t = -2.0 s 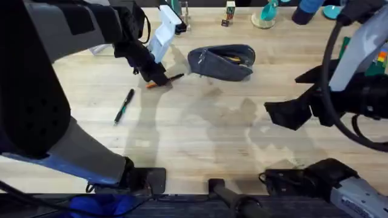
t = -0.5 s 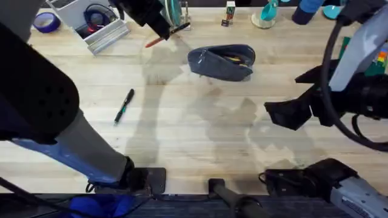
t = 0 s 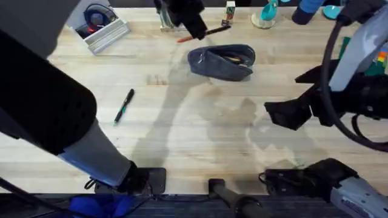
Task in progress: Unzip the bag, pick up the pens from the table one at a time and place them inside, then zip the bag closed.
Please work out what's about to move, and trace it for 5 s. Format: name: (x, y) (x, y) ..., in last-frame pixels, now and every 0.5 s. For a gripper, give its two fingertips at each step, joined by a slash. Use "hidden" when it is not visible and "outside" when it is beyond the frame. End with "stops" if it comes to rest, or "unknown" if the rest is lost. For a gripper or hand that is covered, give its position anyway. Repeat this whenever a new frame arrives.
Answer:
orange and black pen: (204, 34) (233, 35) (239, 36) (239, 42) (234, 52) (230, 55) (230, 55) (230, 54) (230, 56) stops
robot's left gripper: (203, 33)/(203, 33) (232, 34)/(232, 34) (240, 31)/(240, 31) (238, 43)/(238, 43) (233, 51)/(233, 51) (231, 52)/(231, 52) (231, 51)/(231, 51) (232, 51)/(232, 51) (231, 44)/(233, 58) (230, 39)/(235, 62) (226, 29)/(233, 54)

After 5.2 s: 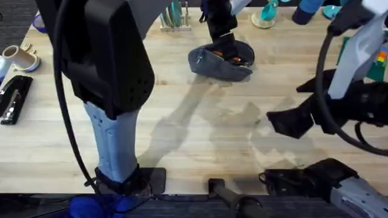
robot's left gripper: (224, 31)/(231, 55) (212, 16)/(222, 41) outside/(217, 27) outside/(199, 5) (112, 23)/(146, 51) (97, 72)/(134, 84) (94, 99)/(129, 108) (93, 94)/(124, 104) (104, 92)/(128, 103) (110, 96)/(131, 107) (111, 94)/(132, 105)
robot's right gripper: (269, 110)/(297, 89) (275, 129)/(301, 108) stops

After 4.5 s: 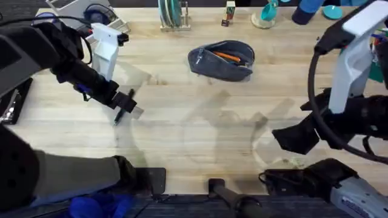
black and green pen: (124, 107) (124, 106) (124, 106) (124, 102) (124, 92) (125, 83) (129, 51) (146, 24) (183, 17) (221, 25) (229, 35)
robot's left gripper: (110, 96)/(131, 107) (111, 94)/(132, 105) (124, 99)/(129, 101) (128, 98)/(128, 98) (127, 84)/(128, 84) (128, 77)/(128, 77) (124, 43)/(125, 44) (151, 16)/(151, 16) (199, 7)/(199, 7) (232, 20)/(232, 20) (241, 38)/(241, 38)

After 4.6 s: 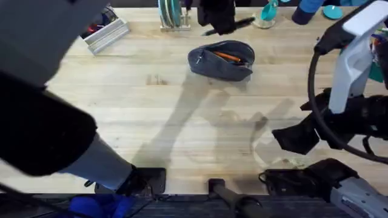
black and green pen: (229, 27) (229, 37) (229, 47) (229, 57) (230, 60) stops
robot's left gripper: (235, 25)/(235, 25) (241, 40)/(241, 40) (241, 45)/(241, 45) (238, 55)/(238, 55) (238, 51)/(238, 62) (239, 44)/(238, 69) (243, 32)/(242, 60) (238, 15)/(240, 50) (225, 10)/(230, 49) (207, 2)/(217, 45) (171, 20)/(191, 58)

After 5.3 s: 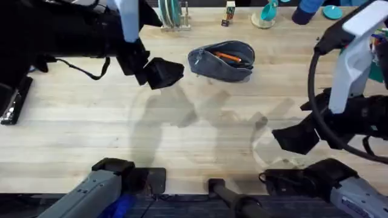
robot's left gripper: (163, 26)/(182, 62) (149, 14)/(169, 46) (156, 26)/(170, 47) (154, 33)/(165, 51) (153, 33)/(165, 51) (153, 34)/(165, 53) stops
robot's right gripper: (275, 129)/(301, 108) (275, 129)/(301, 108) (275, 129)/(301, 108) (275, 129)/(301, 108) (275, 129)/(301, 108) (275, 129)/(301, 108) (275, 129)/(301, 108) (274, 126)/(300, 105) (270, 124)/(298, 108) (267, 120)/(296, 110) (252, 117)/(282, 116)

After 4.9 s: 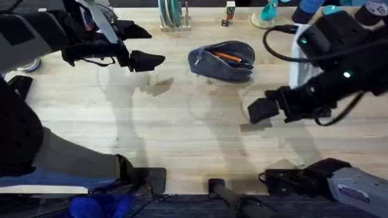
robot's right gripper: (255, 120)/(285, 119) (240, 89)/(272, 87) (242, 73)/(277, 75) (233, 64)/(269, 67) (216, 54)/(252, 56) (204, 54)/(238, 56) (197, 42)/(231, 46) (191, 47)/(222, 53) (187, 49)/(217, 54) (188, 55)/(216, 61) (186, 55)/(213, 61)

